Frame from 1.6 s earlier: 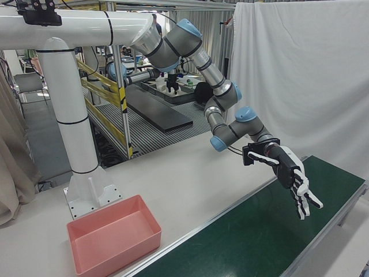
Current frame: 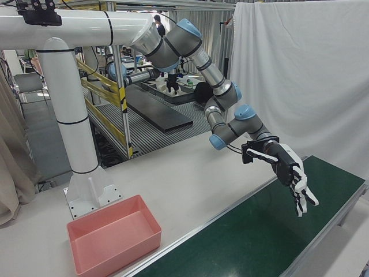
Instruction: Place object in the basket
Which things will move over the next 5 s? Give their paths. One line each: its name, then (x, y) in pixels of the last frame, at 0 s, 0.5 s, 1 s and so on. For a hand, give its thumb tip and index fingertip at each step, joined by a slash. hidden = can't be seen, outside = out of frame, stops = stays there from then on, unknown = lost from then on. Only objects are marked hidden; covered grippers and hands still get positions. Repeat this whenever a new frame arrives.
clear plastic water bottle with red cap: hidden hidden hidden hidden hidden (172, 276) (178, 276) (190, 275) (204, 269) (214, 264) (222, 258)
five-fingered robot hand: (248, 151)/(317, 204) (247, 151)/(317, 204) (246, 152)/(316, 206) (245, 155)/(316, 208) (243, 163)/(317, 217) (240, 171)/(319, 226) (236, 182)/(316, 239) (231, 194)/(308, 256) (228, 194)/(304, 260) (225, 194)/(299, 261) (223, 196)/(295, 264)

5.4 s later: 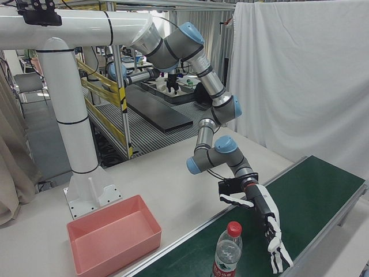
clear plastic water bottle with red cap: (228, 254) (235, 248) (243, 242) (251, 236) (249, 226) (247, 216) (202, 206) (157, 195) (126, 188) (123, 185) (124, 178)
five-fingered robot hand: (221, 197)/(292, 265) (221, 197)/(281, 259) (221, 198)/(271, 252) (221, 198)/(260, 246) (227, 206)/(253, 231) (233, 214)/(247, 215) (189, 202)/(198, 205) (145, 190)/(149, 195) (113, 182)/(115, 189) (109, 173)/(111, 187) (113, 151)/(109, 178)

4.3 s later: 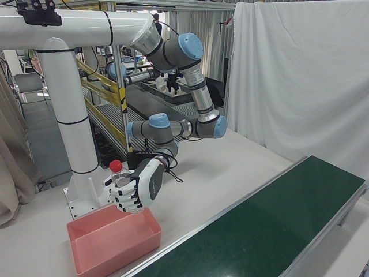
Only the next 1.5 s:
clear plastic water bottle with red cap: (123, 188) (123, 181) (124, 174) (128, 207)
five-fingered robot hand: (108, 182)/(111, 190) (111, 160)/(109, 182) (115, 138)/(108, 173) (113, 136)/(105, 171)

